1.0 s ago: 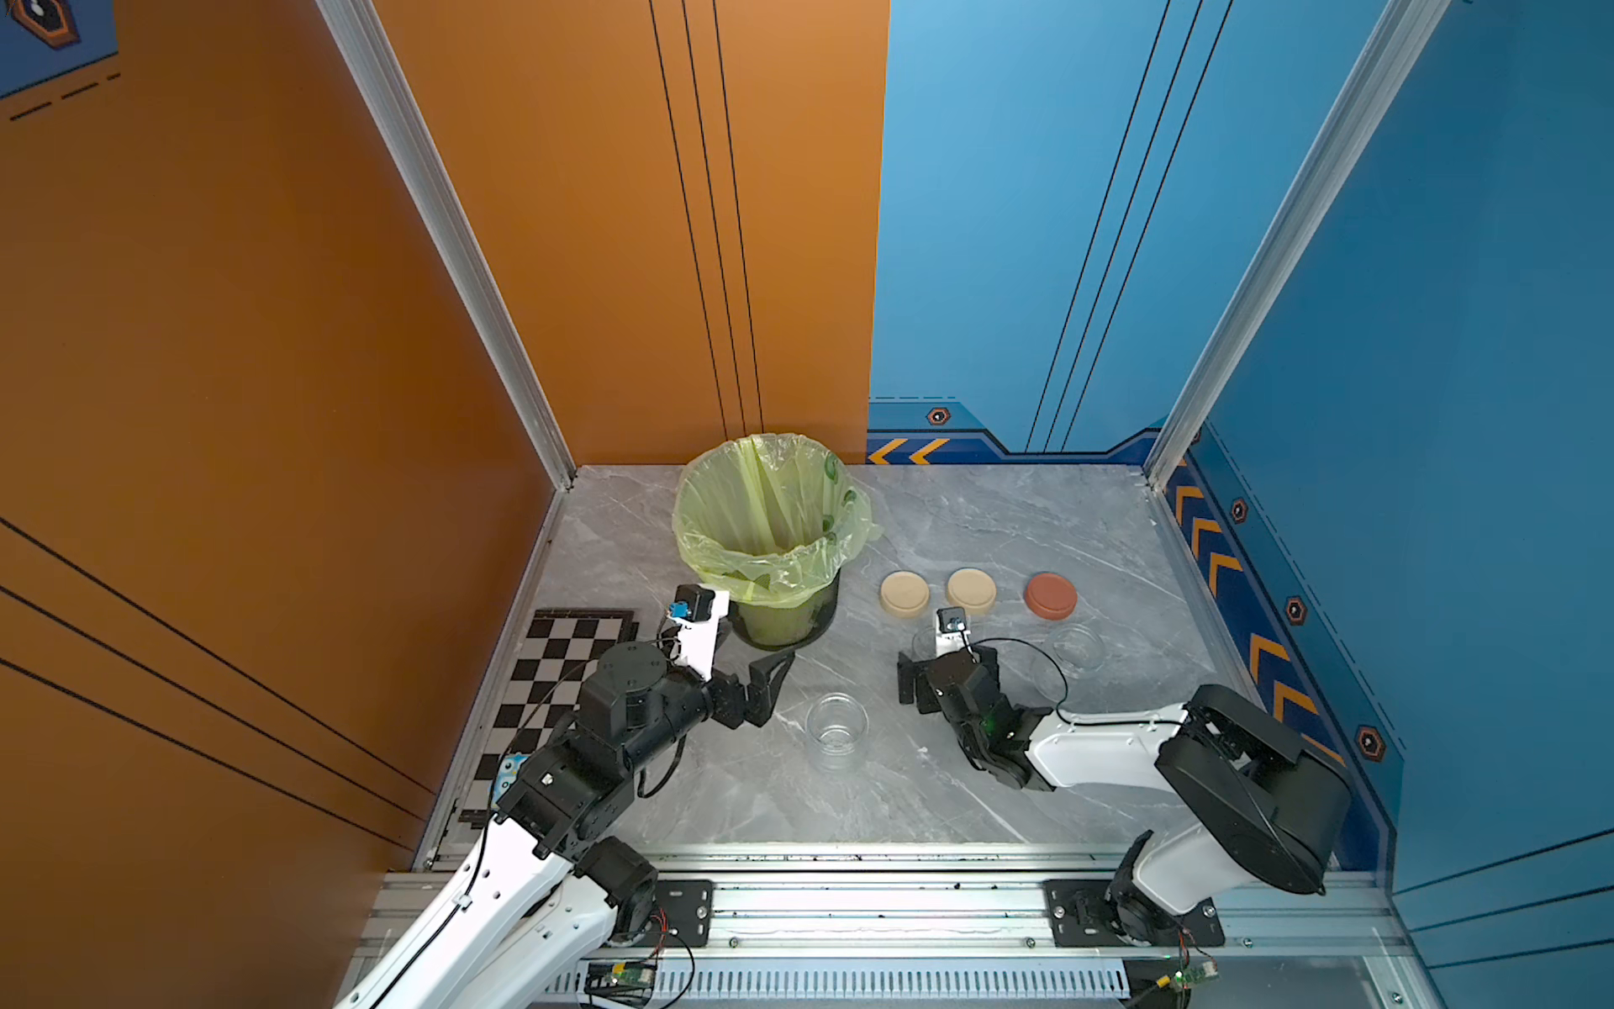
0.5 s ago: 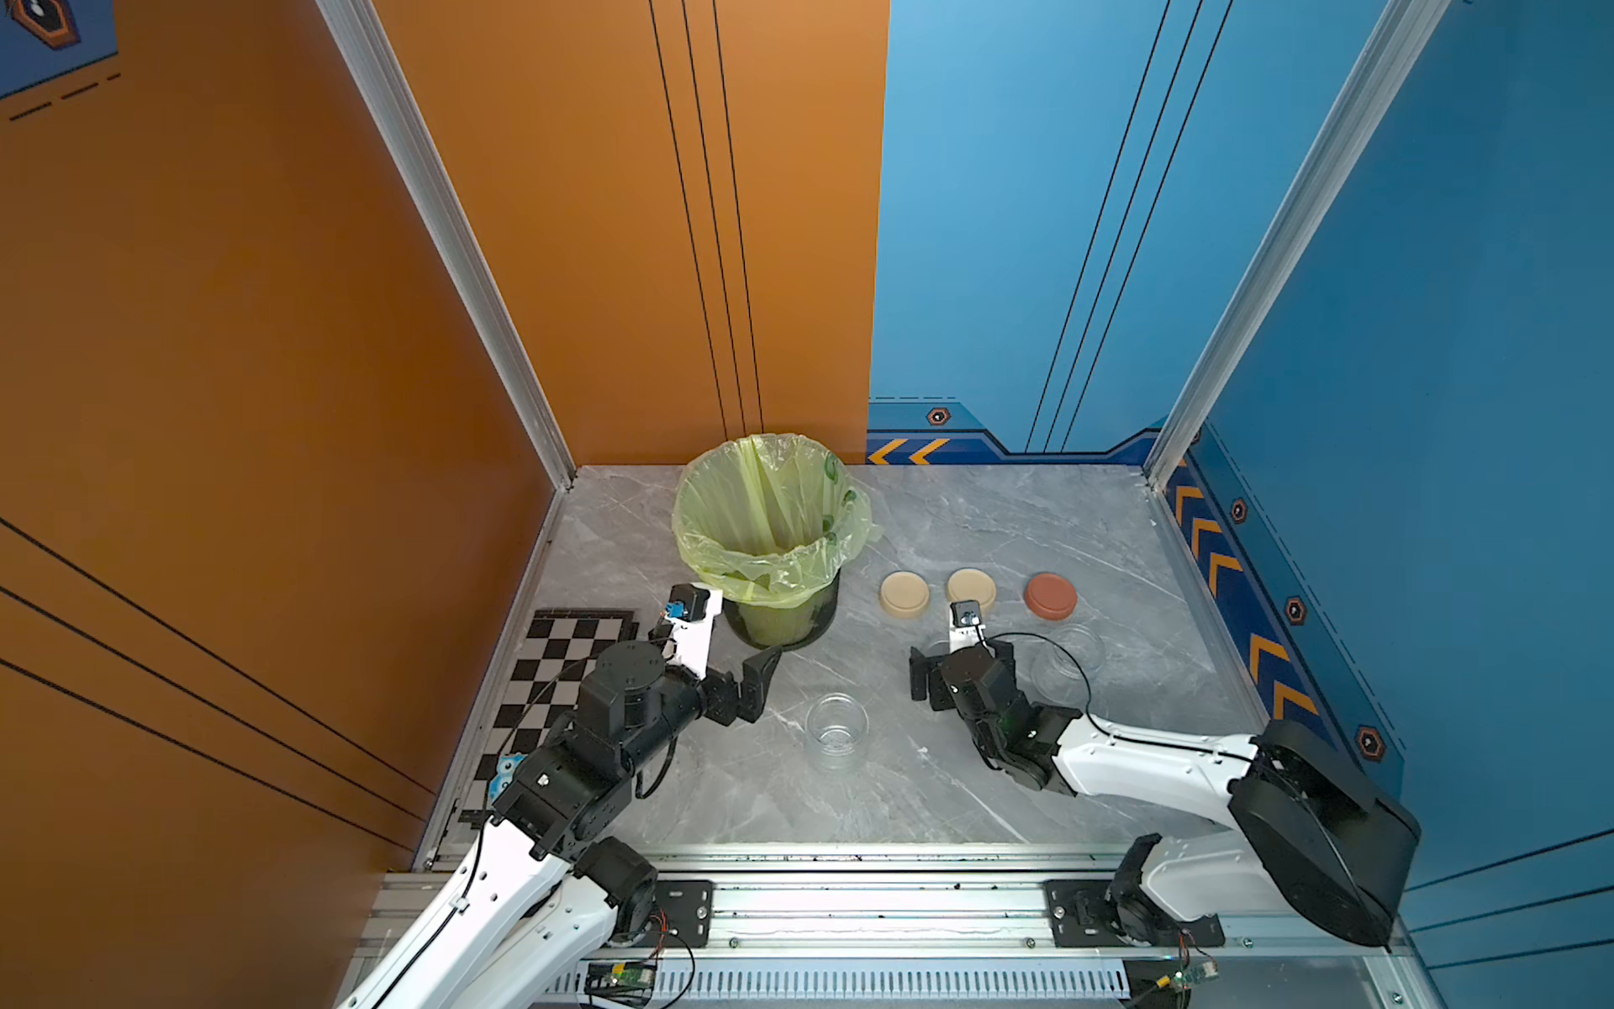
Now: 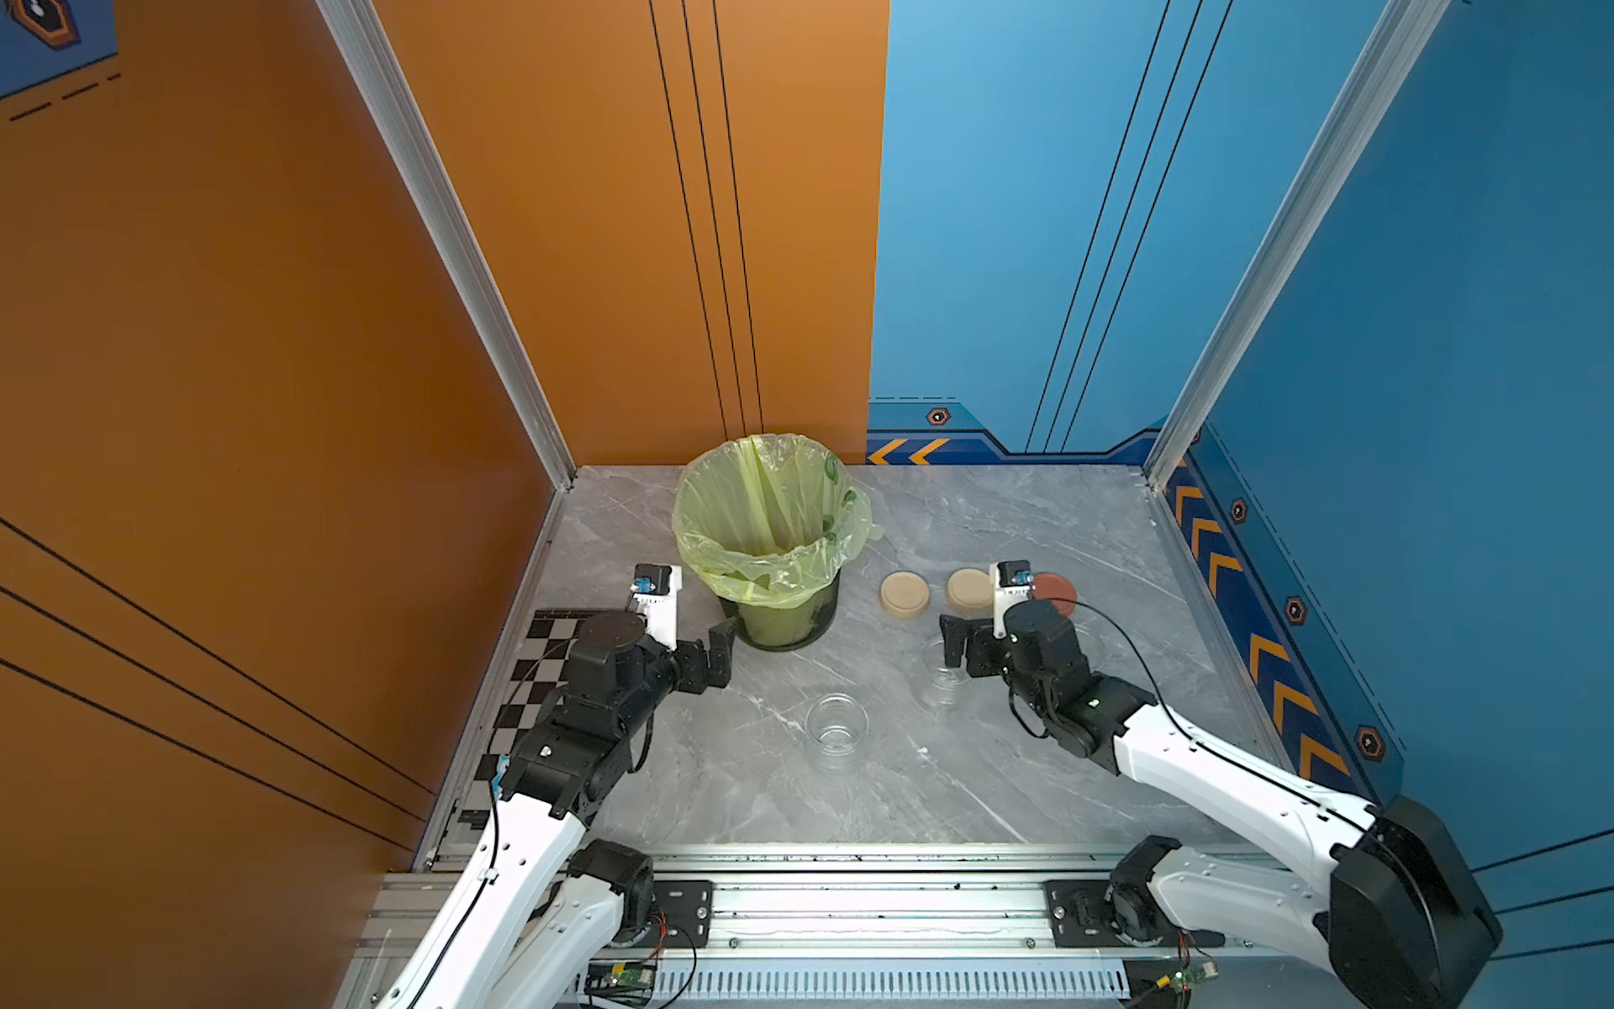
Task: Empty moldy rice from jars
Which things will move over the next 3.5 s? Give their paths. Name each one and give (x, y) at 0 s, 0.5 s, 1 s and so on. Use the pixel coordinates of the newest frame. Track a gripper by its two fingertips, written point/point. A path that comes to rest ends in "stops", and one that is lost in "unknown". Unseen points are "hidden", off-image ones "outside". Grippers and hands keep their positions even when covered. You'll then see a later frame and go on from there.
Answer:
robot's left gripper: (666, 614)/(734, 623) (627, 636)/(692, 629) (632, 623)/(695, 619) (631, 612)/(693, 610) (639, 613)/(699, 613) stops
robot's right gripper: (943, 619)/(1005, 614) (1035, 605)/(1101, 612) (1054, 608)/(1119, 617) (1056, 606)/(1119, 614) (1052, 591)/(1114, 600) stops

